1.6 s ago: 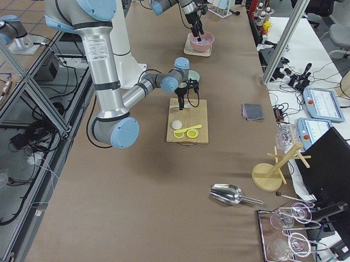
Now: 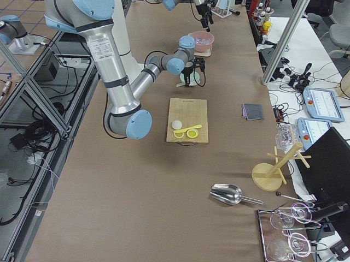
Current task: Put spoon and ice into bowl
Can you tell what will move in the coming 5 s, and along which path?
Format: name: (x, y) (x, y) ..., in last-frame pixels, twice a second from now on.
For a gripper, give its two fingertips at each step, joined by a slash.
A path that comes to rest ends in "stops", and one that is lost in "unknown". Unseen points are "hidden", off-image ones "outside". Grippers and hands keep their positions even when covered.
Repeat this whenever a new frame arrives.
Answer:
white spoon: (187, 83) (188, 76) stops
robot's left gripper: (210, 27)/(207, 34) (216, 15)/(213, 23) (217, 14)/(215, 22) (217, 15)/(215, 23) (215, 17)/(213, 25) (208, 5)/(206, 11) outside/(194, 4) outside/(190, 2) outside stops
robot's right gripper: (186, 85)/(186, 87) (186, 76)/(187, 78) (185, 74)/(185, 77) (190, 64)/(192, 73) (208, 76)/(212, 87) (211, 112)/(217, 126) (202, 154)/(205, 172) (194, 168)/(195, 188) (194, 167)/(195, 187) (192, 160)/(192, 180) (190, 155)/(190, 175)

